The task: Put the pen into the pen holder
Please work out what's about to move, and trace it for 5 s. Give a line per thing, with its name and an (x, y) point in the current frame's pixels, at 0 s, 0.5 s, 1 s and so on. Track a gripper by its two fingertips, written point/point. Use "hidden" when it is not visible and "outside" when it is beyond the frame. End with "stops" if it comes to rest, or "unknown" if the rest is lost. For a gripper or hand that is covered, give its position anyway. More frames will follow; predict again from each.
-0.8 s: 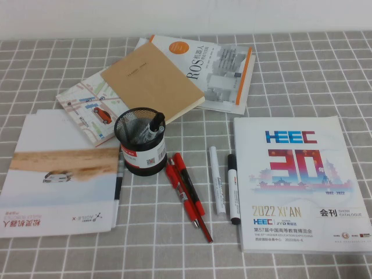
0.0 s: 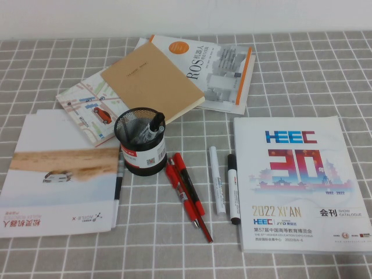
white marker pen: (217, 180) (217, 180) (217, 180) (217, 180) (217, 180) (217, 180) (217, 180) (216, 180) (216, 141) (175, 97) (130, 77)
robot's right gripper: outside outside outside outside (289, 176)/(289, 176) (232, 178)/(238, 177) (205, 182)/(221, 179) (208, 184)/(219, 182) (211, 150)/(217, 149) (189, 80)/(196, 78) (121, 80)/(127, 77)

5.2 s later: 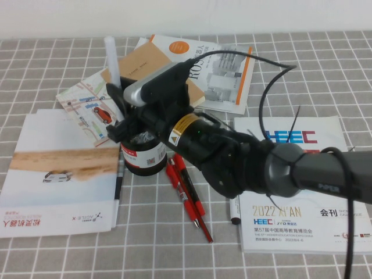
white marker pen: (116, 82) (128, 120) (137, 126) stops
robot's right gripper: (112, 88)/(118, 85) (117, 97)/(129, 91) (119, 54)/(120, 53) (200, 61)/(200, 61) (276, 123)/(276, 123) (294, 132)/(294, 132) outside outside outside outside outside

